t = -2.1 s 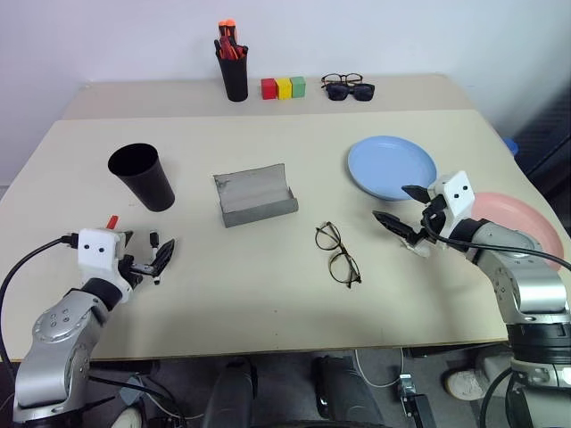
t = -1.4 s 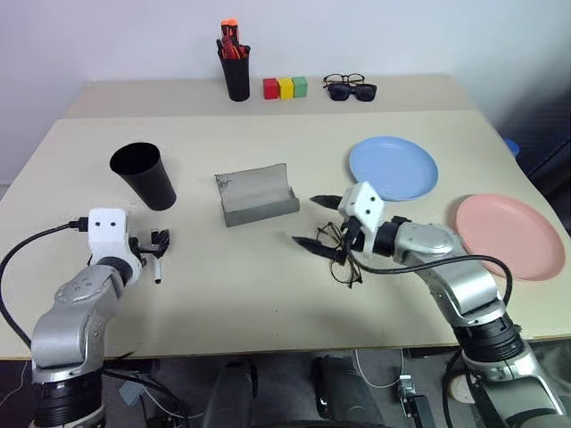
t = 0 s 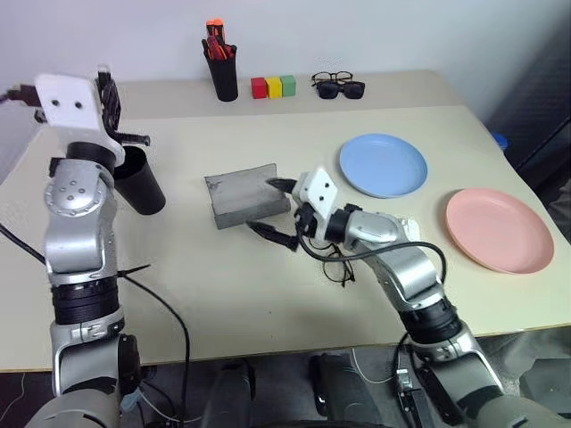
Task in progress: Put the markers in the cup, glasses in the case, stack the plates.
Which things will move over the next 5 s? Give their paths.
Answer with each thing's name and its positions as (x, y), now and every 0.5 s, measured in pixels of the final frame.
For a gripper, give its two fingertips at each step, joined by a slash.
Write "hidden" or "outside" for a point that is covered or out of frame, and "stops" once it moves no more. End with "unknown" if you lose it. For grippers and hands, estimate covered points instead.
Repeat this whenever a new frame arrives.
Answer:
white marker with black cap: (107, 97) hidden (147, 180) hidden hidden hidden hidden hidden hidden (147, 180) (147, 180)
red and black marker: hidden (96, 251) (96, 251) (99, 218) (104, 163) (109, 109) hidden hidden hidden (143, 173) (143, 173)
gray glasses case: (253, 195) (253, 195) (253, 195) (253, 195) (253, 195) (253, 195) (253, 195) (253, 195) (253, 206) (253, 219) (251, 227)
left gripper: (99, 76)/(107, 74) (87, 113)/(115, 108) (45, 169)/(87, 167) (37, 175)/(73, 177) (67, 136)/(90, 136) (96, 98)/(106, 96) (123, 98)/(145, 102) (156, 100)/(202, 115) (213, 172)/(240, 191) (237, 220)/(246, 233) (243, 234)/(248, 261)
right gripper: (246, 222)/(266, 180) (225, 206)/(251, 170) (225, 212)/(251, 175) (225, 207)/(251, 171) (225, 195)/(253, 161) (224, 183)/(255, 151) (229, 185)/(260, 152) (238, 189)/(268, 156) (280, 214)/(303, 179) (310, 230)/(329, 196) (323, 247)/(340, 219)

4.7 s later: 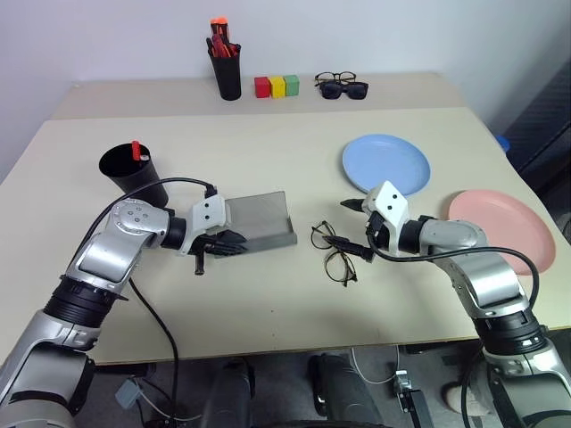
gray glasses case: (252, 225) (251, 227) (251, 227) (251, 227) (252, 228) (254, 229) (258, 228) (258, 234) (263, 250) (267, 260) (267, 260)
round thin-framed glasses: (336, 254) (336, 254) (336, 254) (332, 240) (293, 238) (253, 236) (257, 235) (258, 243) hidden hidden hidden
left gripper: (246, 239)/(248, 250) (240, 231)/(248, 264) (226, 223)/(243, 261) (201, 235)/(225, 267) (186, 241)/(214, 270) (170, 247)/(203, 272) (218, 179)/(237, 187) (240, 185)/(255, 193) (254, 216)/(266, 229) (264, 230)/(275, 245) (265, 215)/(277, 230)
right gripper: (322, 236)/(340, 202) (322, 249)/(341, 227) (325, 256)/(334, 247) (329, 238)/(334, 235) (294, 238)/(297, 233) (258, 238)/(260, 232) (265, 230)/(275, 197) (299, 248)/(315, 218) (312, 235)/(330, 209) (333, 210)/(355, 191) (364, 193)/(380, 184)

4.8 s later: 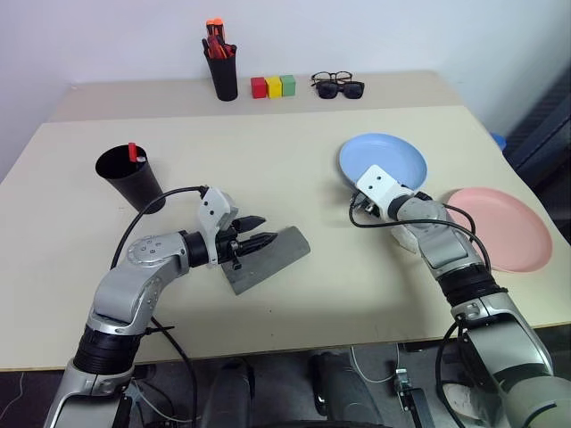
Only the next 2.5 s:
blue plate: (387, 167) (426, 187) (474, 212) (513, 233) stops
left gripper: (266, 219)/(278, 235) (271, 215)/(283, 230) (280, 215)/(292, 229) (286, 214)/(297, 229) (288, 212)/(299, 226) (244, 207)/(258, 217)
right gripper: (357, 188)/(382, 178) (369, 205)/(391, 194) (377, 225)/(410, 212) (393, 241)/(425, 228) (460, 223)/(472, 218) (425, 195)/(449, 180)

